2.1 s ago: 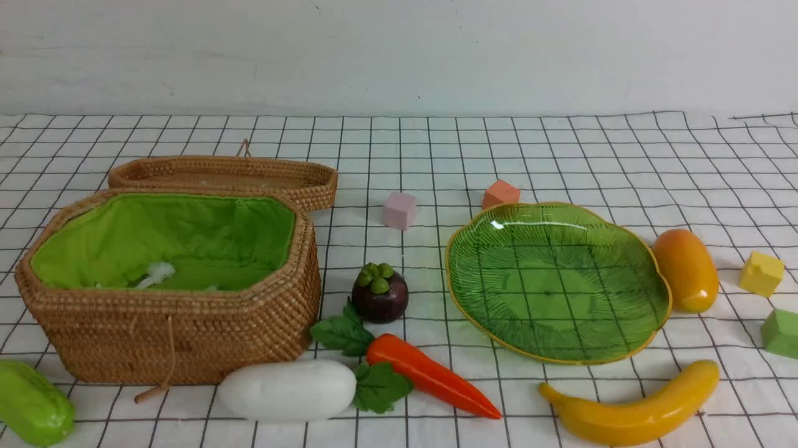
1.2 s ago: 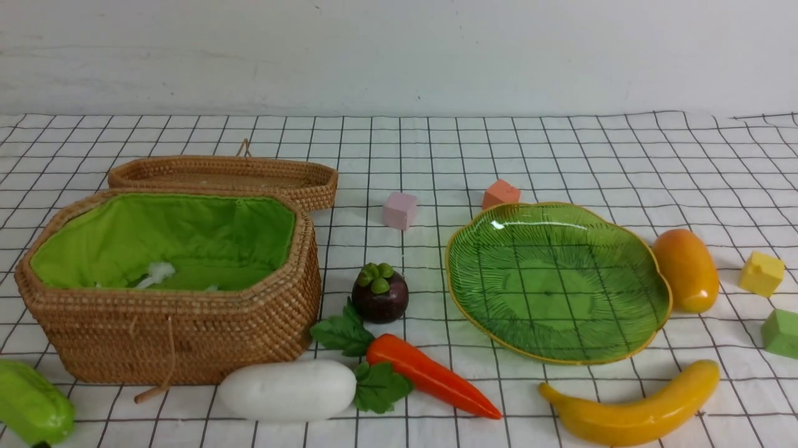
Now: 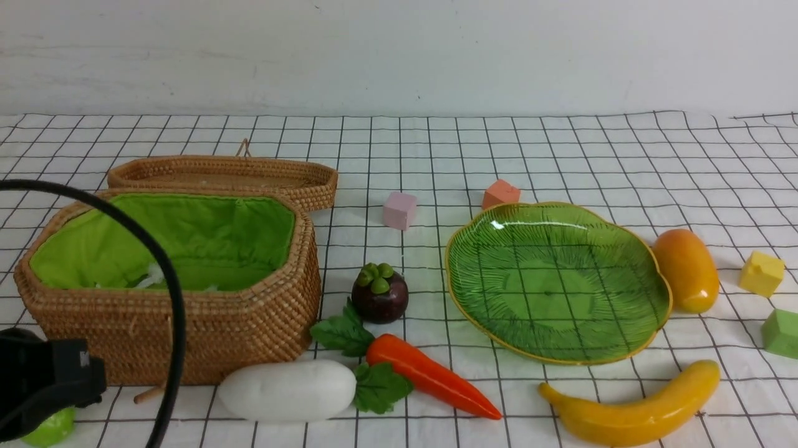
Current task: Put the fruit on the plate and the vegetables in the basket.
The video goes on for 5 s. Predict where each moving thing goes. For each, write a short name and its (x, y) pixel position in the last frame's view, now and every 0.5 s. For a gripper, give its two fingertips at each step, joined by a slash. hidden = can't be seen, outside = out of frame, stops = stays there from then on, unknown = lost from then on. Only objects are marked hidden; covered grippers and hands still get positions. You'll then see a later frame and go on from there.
green gourd: (25, 399) (25, 399) (25, 399) (25, 399) (20, 398) (11, 396) (2, 393) (38, 332) (104, 210) (133, 202) hidden
robot's left gripper: (96, 382)/(96, 382) outside outside outside outside outside/(42, 398) outside/(43, 403) outside/(9, 385) (55, 220)/(98, 239) (112, 205)/(139, 246) (137, 195)/(177, 224)

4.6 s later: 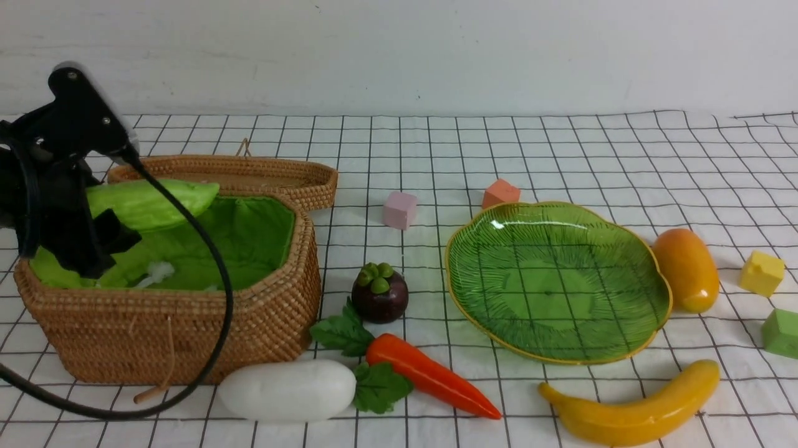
green gourd: (137, 207) hidden hidden hidden hidden hidden hidden hidden hidden hidden (168, 279)
white radish: (305, 389) (305, 389) (305, 389) (304, 391) (303, 393) (300, 390) (297, 387) (291, 398) (282, 412) (277, 411) (185, 296)
robot's left gripper: (105, 199)/(136, 245) (199, 218)/(218, 237) (319, 395)/(326, 437) (333, 363)/(335, 423) (334, 387)/(334, 387) (322, 366)/(332, 420) (324, 342)/(343, 406) (324, 361)/(338, 424) (312, 401)/(317, 424) (332, 391)/(332, 391) (275, 242)/(275, 242)

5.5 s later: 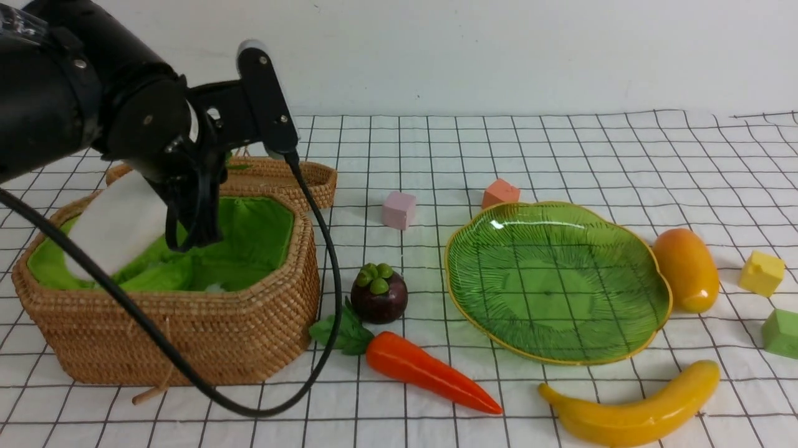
white radish: (132, 214) (238, 254) hidden hidden (238, 254) stops
orange carrot: (407, 361) (407, 361) (407, 361) (393, 366) (380, 371) (294, 326) (189, 269) (168, 258) stops
robot's left gripper: (208, 177)/(209, 182) (201, 165)/(227, 227) (434, 339)/(443, 367) (427, 346)/(421, 403) (415, 367)/(411, 396) (327, 197)/(332, 234) (157, 177)/(173, 226) (245, 224)/(263, 248) (386, 253)/(387, 255) (394, 255)/(408, 281) (386, 266)/(402, 313)

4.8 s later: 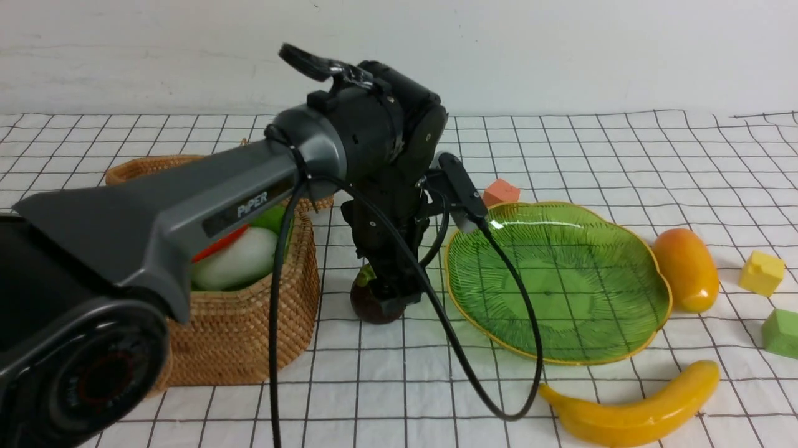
purple mangosteen: (379, 294) (376, 291) (375, 277) (532, 260) (545, 288) (538, 311) (536, 315) (536, 315) (536, 315) (544, 305) (541, 300)
yellow banana: (633, 413) (633, 413) (633, 413) (633, 413) (633, 413) (633, 413) (633, 413) (634, 413) (636, 409) (648, 420) (625, 356)
robot's left gripper: (374, 254)/(394, 308) (386, 268)/(399, 311) (381, 263)/(400, 304) (543, 233)/(580, 269) (549, 234)/(598, 275) (445, 95)/(445, 95) (175, 353)/(175, 353) outside outside outside outside
robot's right gripper: outside outside outside outside outside outside (691, 368)/(709, 343) outside/(689, 414) (643, 443)/(640, 394) outside (571, 328)/(590, 302)

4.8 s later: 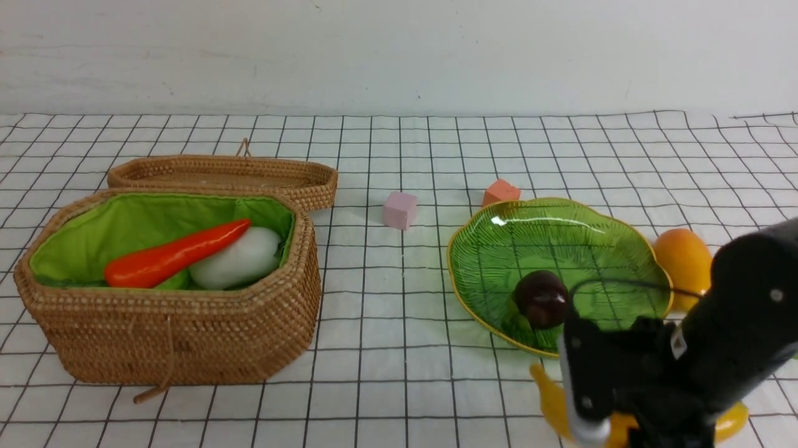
yellow banana: (635, 421) (611, 259) (580, 280) (574, 284) (573, 284) (572, 284) (572, 284) (573, 284) (570, 286) stops
orange mango: (685, 270) (685, 270) (685, 270) (690, 269) (685, 262) (683, 259) (711, 253) (643, 245) (613, 255) (603, 266) (603, 266)
robot's left gripper: outside (11, 443)/(11, 443) (9, 440)/(10, 441) (8, 437)/(9, 439) (8, 437)/(9, 440) (8, 437)/(9, 440) (8, 437)/(10, 441) outside outside outside outside
robot's right gripper: outside/(615, 424) (567, 245)/(595, 240) (570, 231)/(629, 220) (685, 253)/(741, 259) (661, 259)/(713, 270) (662, 257)/(712, 268) (685, 253)/(737, 255) (612, 230)/(661, 233) (597, 241)/(652, 245) (733, 230)/(762, 230) outside

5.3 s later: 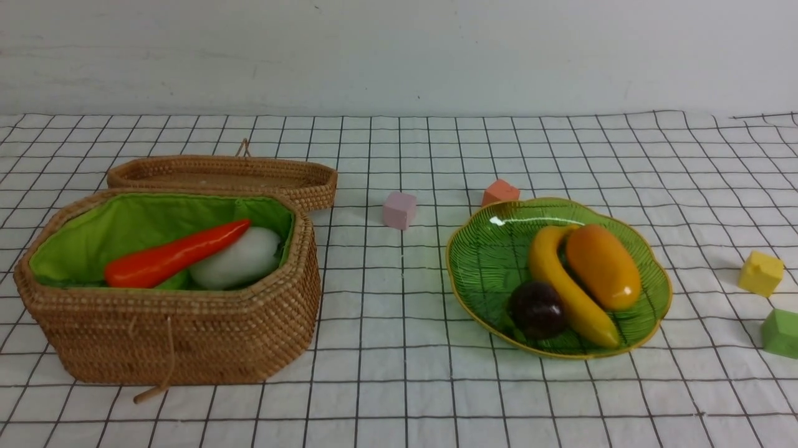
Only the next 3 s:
robot's left gripper: outside outside outside outside (18, 442)/(18, 442) outside outside

